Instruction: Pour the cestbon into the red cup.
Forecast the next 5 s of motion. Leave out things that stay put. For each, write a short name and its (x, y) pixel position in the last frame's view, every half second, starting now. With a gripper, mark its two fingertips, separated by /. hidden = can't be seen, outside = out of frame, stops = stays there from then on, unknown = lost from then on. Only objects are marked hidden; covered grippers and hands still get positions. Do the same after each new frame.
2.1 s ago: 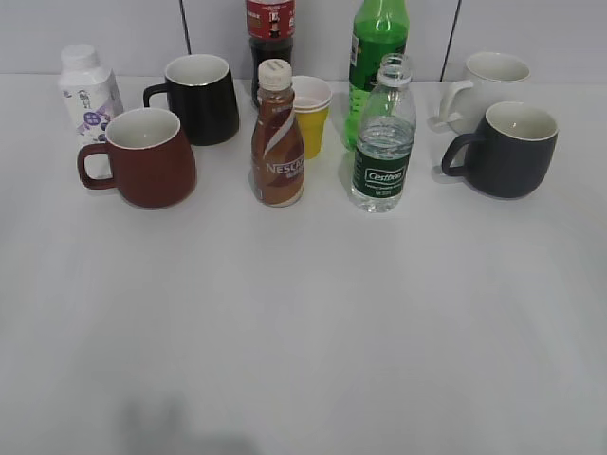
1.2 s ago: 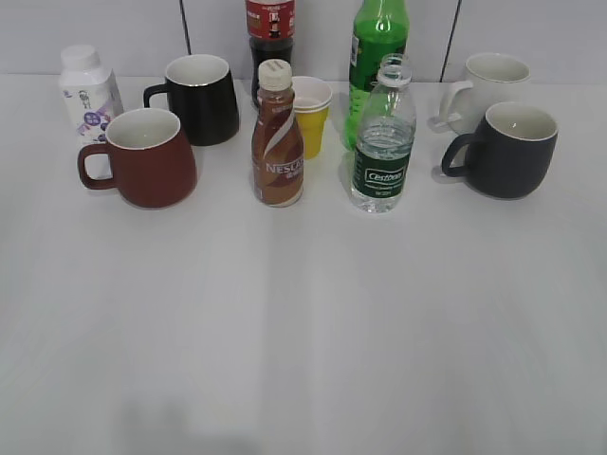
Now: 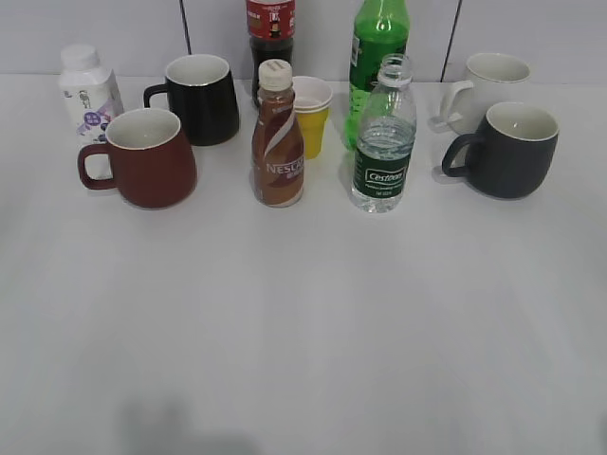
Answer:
red mug: (144, 158) (144, 158) (144, 158) (144, 158) (144, 158) (144, 158) (145, 158) (151, 150) (138, 134) (131, 137) (136, 159)
robot's left gripper: outside outside outside (0, 165)/(24, 166) (24, 187)/(51, 189) (63, 181)/(87, 184) (81, 157)/(104, 160) (113, 147)/(119, 148) (98, 134)/(104, 135) (58, 97)/(64, 98) (88, 133)/(94, 135)
robot's right gripper: outside outside outside (598, 114)/outside (498, 122)/(561, 100) (470, 115)/(530, 96) (470, 113)/(531, 95) (470, 113)/(530, 95) (407, 165)/(455, 147) (366, 157)/(409, 142) (352, 152)/(389, 139)

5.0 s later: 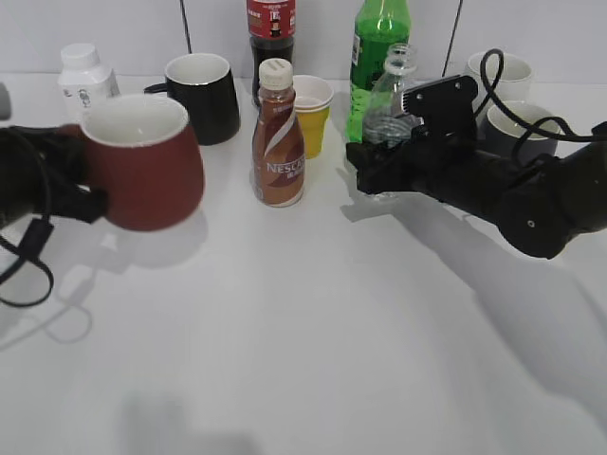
red mug: (137, 161) (211, 220) (267, 227) (282, 234) (297, 240) (306, 247) (308, 255) (309, 262) (309, 264) (310, 261) (301, 215)
clear Cestbon water bottle: (391, 127) (410, 112) (402, 103) (403, 111) (404, 119) (403, 125) (402, 128) (397, 122) (396, 114) (398, 107) (400, 99)
robot's left gripper: (92, 135)/(98, 138) (172, 175)/(177, 179) (232, 182)/(237, 186) (264, 178)/(268, 183) (275, 184)/(279, 189) (279, 187)/(282, 192) (283, 193)/(287, 198) (286, 197)/(289, 203) (286, 198)/(289, 204) (286, 198)/(290, 204) (270, 163)/(274, 168)
robot's right gripper: (353, 151)/(387, 139) (373, 143)/(407, 129) (369, 140)/(392, 97) (378, 130)/(391, 81) (382, 129)/(387, 80) (386, 128)/(384, 80) (387, 123)/(381, 76) (383, 109)/(377, 63) (385, 96)/(379, 49) (385, 93)/(379, 47) (379, 108)/(388, 57)

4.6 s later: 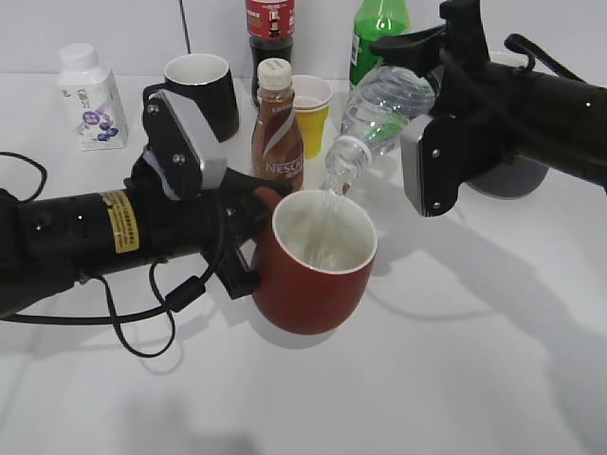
red mug: (310, 260) (297, 204) (233, 167) (184, 161) (157, 171) (165, 164) stops
clear Cestbon water bottle: (398, 106) (400, 97) (402, 80) (405, 78) (409, 86) (406, 96) (397, 113) (394, 121) (391, 127) stops
robot's left gripper: (288, 195)/(291, 200) (265, 156)/(269, 160) (215, 134)/(220, 136) (108, 125)/(114, 126) (116, 158)/(121, 159) (117, 152)/(126, 153) (87, 155)/(112, 159) (45, 109)/(74, 111) (17, 103)/(47, 103) outside/(4, 286) outside
robot's right gripper: (385, 94)/(380, 47) (374, 112)/(385, 60) (350, 75)/(382, 43) (358, 84)/(393, 68) (366, 108)/(400, 99) (366, 118)/(399, 109) (359, 148)/(391, 137) (355, 164)/(397, 151) (383, 181)/(433, 170) (489, 205)/(543, 193) (596, 330)/outside

